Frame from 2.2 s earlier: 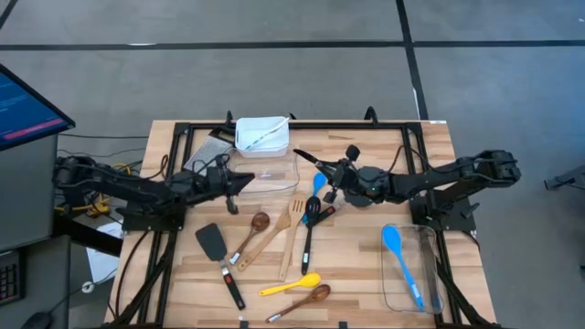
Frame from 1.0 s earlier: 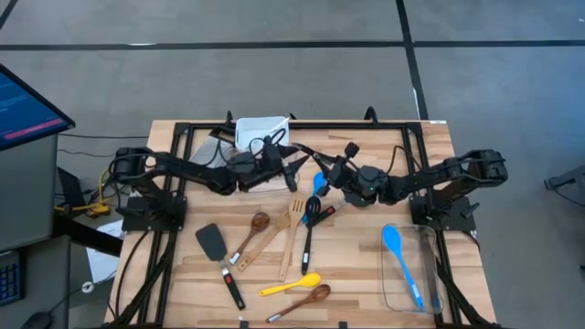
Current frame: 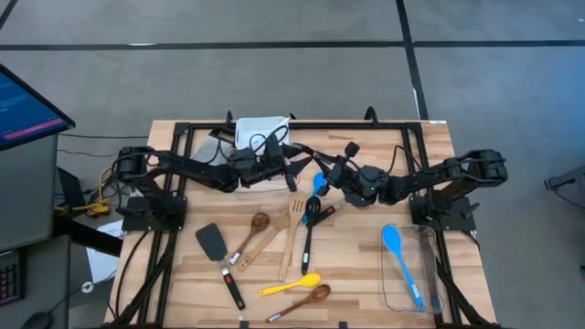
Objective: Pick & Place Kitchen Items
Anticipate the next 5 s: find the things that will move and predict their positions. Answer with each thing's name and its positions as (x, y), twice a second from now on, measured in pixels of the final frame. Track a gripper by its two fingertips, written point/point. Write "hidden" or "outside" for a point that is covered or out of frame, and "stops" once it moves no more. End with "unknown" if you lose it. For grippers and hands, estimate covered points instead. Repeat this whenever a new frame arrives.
green-handled knife: (313, 153) (311, 152) (310, 152) (308, 151) (304, 146) (287, 128) (263, 117) (255, 124) (256, 135) hidden hidden
robot's left gripper: (310, 149)/(314, 158) (317, 150)/(321, 158) (318, 152)/(318, 152) (319, 152)/(319, 152) (316, 144)/(316, 144) (298, 127)/(298, 127) (268, 111)/(268, 111) (273, 115)/(273, 115) (269, 116)/(269, 116) (260, 121)/(260, 121) (260, 128)/(260, 128)
robot's right gripper: (313, 155)/(315, 152) (314, 154)/(316, 151) (314, 154)/(316, 151) (312, 158)/(317, 150) (323, 160)/(333, 146) (333, 164)/(344, 149) (334, 172)/(338, 163) (335, 180)/(335, 179) (352, 181)/(352, 180) (355, 185)/(355, 185) (354, 185)/(354, 185)

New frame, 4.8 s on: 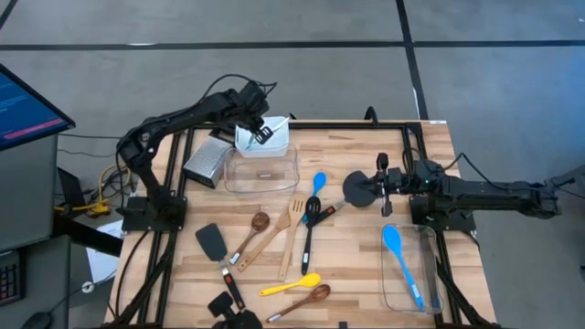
robot's left gripper: (260, 125)/(260, 125) (258, 129)/(258, 129) (261, 124)/(261, 124) (266, 119)/(266, 119) (278, 128)/(278, 128) (259, 161)/(259, 162) (243, 175)/(243, 175) (243, 191)/(243, 191) (245, 198)/(245, 198) (246, 200)/(246, 200) (238, 225)/(238, 225)

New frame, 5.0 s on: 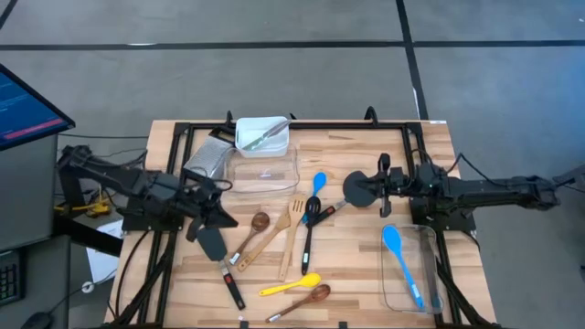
robot's left gripper: (238, 225)/(238, 225) (242, 246)/(242, 246) (238, 271)/(238, 271) (254, 251)/(254, 251) (274, 266)/(274, 266) (247, 284)/(247, 284) (222, 277)/(222, 277) (221, 270)/(221, 270) (219, 271)/(226, 271) (221, 277)/(234, 277) (223, 275)/(235, 275)
robot's right gripper: (355, 183)/(355, 183) (355, 180)/(355, 180) (354, 183)/(354, 183) (350, 186)/(350, 186) (346, 191)/(346, 191) stops

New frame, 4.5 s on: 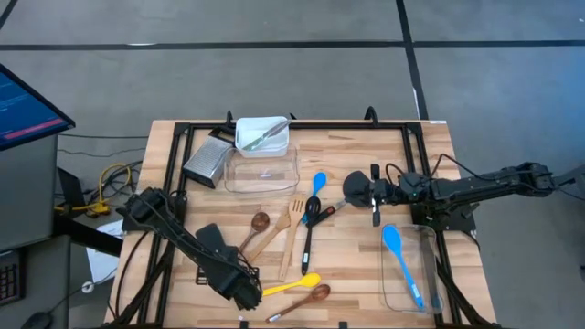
black rectangular spatula: (219, 261) (222, 264) (224, 266) (221, 265) (215, 263) (245, 229) (258, 179) (261, 155) (266, 155) (269, 156) (268, 161)
robot's left gripper: (221, 277)/(234, 277) (223, 275)/(235, 275) (223, 279)/(229, 279) (214, 281)/(219, 282) (208, 276)/(213, 278) (244, 242)/(247, 246) (252, 182)/(255, 186) (245, 148)/(248, 152) (264, 149)/(266, 153) (262, 157)/(263, 159) (263, 166)/(265, 168)

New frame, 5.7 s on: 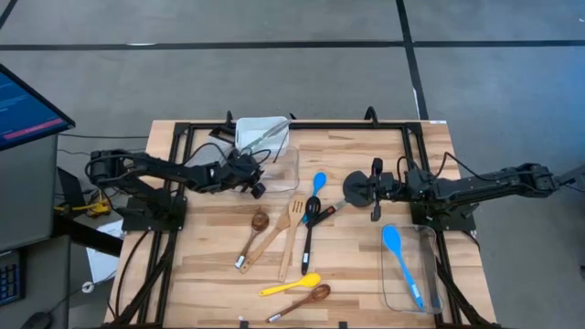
robot's left gripper: (261, 169)/(263, 172) (257, 171)/(263, 178) (265, 169)/(270, 178) (264, 171)/(265, 180) (262, 211)/(259, 220) (260, 218)/(257, 226) (261, 213)/(258, 223) (262, 209)/(259, 219) (262, 206)/(260, 215) (264, 198)/(263, 206) (281, 200)/(282, 205)

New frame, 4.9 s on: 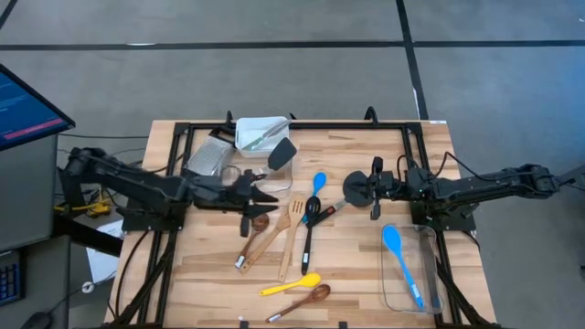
robot's left gripper: (279, 201)/(279, 207) (273, 211)/(274, 213) (276, 219)/(276, 219) (278, 228)/(278, 229) (255, 241)/(255, 242) (252, 240)/(256, 246) (230, 242)/(237, 249) (240, 244)/(246, 250) (243, 243)/(248, 248) stops

